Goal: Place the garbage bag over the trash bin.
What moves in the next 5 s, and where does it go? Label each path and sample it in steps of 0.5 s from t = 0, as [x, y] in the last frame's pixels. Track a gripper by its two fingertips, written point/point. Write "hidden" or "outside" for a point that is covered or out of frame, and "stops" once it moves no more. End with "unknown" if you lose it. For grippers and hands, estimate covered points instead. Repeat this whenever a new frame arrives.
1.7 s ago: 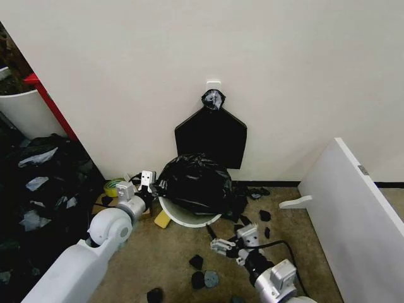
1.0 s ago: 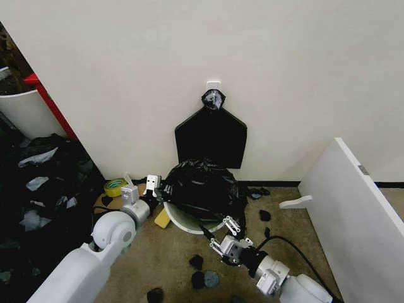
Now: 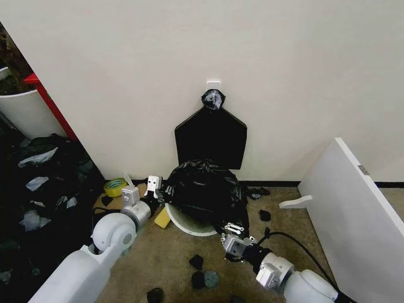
black garbage bag: [206, 193] [205, 197] [204, 200] [205, 201] [206, 199] [203, 198] [207, 203] [211, 208] [212, 211] [213, 214] [213, 216]
white trash bin: [203, 202] [202, 201] [202, 202] [204, 203] [205, 202] [203, 202] [206, 205] [211, 209] [212, 212] [213, 214] [213, 216]
robot's left gripper: [176, 181]/[176, 181] [177, 182]/[177, 182] [175, 181]/[175, 181] [179, 186]/[180, 186] [178, 185]/[178, 185] [173, 182]/[173, 182] [179, 190]/[179, 190] [180, 194]/[180, 194] [178, 196]/[178, 196] [180, 199]/[180, 199] [182, 201]/[182, 201]
robot's right gripper: [213, 222]/[212, 223] [208, 226]/[207, 226] [197, 248]/[196, 248] [201, 243]/[201, 243] [224, 230]/[224, 230] [228, 240]/[227, 250] [213, 210]/[209, 219] [212, 208]/[212, 208] [212, 196]/[212, 196] [215, 192]/[215, 192] [222, 192]/[222, 193]

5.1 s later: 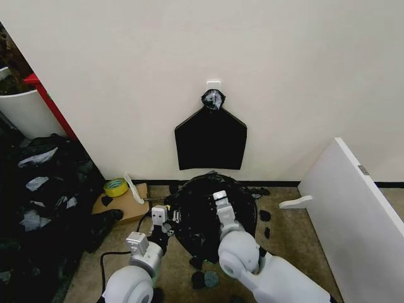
black garbage bag: [213, 216] [211, 216] [212, 217] [210, 214] [211, 213] [210, 213] [210, 212] [211, 211] [210, 211] [211, 211] [208, 208]
white trash bin: [213, 216] [211, 215] [212, 215] [211, 213] [211, 212] [210, 212] [210, 212] [211, 211] [210, 211] [211, 211] [208, 208]
robot's right gripper: [220, 194]/[220, 194] [201, 190]/[201, 190] [212, 192]/[212, 192] [205, 203]/[205, 203] [218, 205]/[218, 205] [201, 212]/[201, 212] [213, 215]/[213, 215] [210, 200]/[210, 200] [205, 211]/[205, 211] [209, 186]/[209, 186] [201, 190]/[199, 190]

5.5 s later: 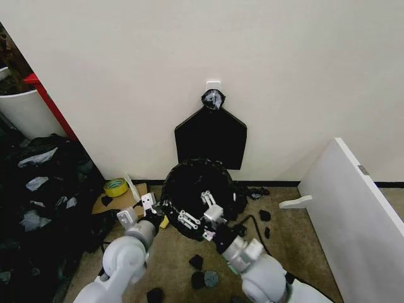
black garbage bag: [198, 199] [169, 183] [168, 187] [172, 185] [179, 196] [186, 206] [183, 213] [178, 218] [178, 219] [179, 218] [183, 213]
white trash bin: [199, 199] [177, 185] [181, 189] [183, 187] [188, 196] [192, 206] [190, 207] stops
robot's left gripper: [172, 196]/[172, 196] [151, 198]/[151, 198] [151, 203]/[151, 203] [156, 203]/[156, 203] [158, 201]/[158, 201] [163, 204]/[163, 204] [158, 196]/[158, 196] [156, 192]/[156, 192] [158, 190]/[158, 190] [159, 192]/[160, 192] [158, 188]/[158, 188]
robot's right gripper: [188, 184]/[172, 197] [243, 187]/[215, 196] [221, 198]/[196, 210] [227, 196]/[202, 207] [232, 194]/[207, 205] [238, 195]/[216, 214] [243, 171]/[222, 190] [235, 179]/[216, 201] [226, 190]/[208, 213] [232, 182]/[213, 200] [239, 168]/[219, 187]

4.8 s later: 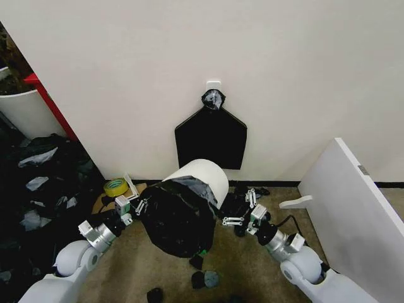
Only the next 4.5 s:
black garbage bag: [179, 215] [189, 210] [198, 229] [201, 227] [204, 221] [210, 216] stops
white trash bin: [186, 203] [192, 208] [198, 228] [201, 227] [204, 223] [209, 221] stops
robot's left gripper: [157, 189]/[157, 189] [162, 193]/[162, 193] [171, 229]/[171, 229] [173, 230]/[176, 229] [162, 219]/[176, 214] [147, 206]/[170, 199] [126, 174]/[156, 174] [125, 170]/[155, 172] [129, 173]/[158, 175] [131, 174]/[160, 176]
robot's right gripper: [231, 184]/[212, 204] [238, 159]/[216, 177] [227, 168]/[204, 188] [228, 169]/[205, 189] [229, 169]/[206, 188] [244, 166]/[218, 176] [276, 163]/[248, 168] [311, 170]/[281, 172] [309, 170]/[279, 171] [313, 169]/[283, 170]

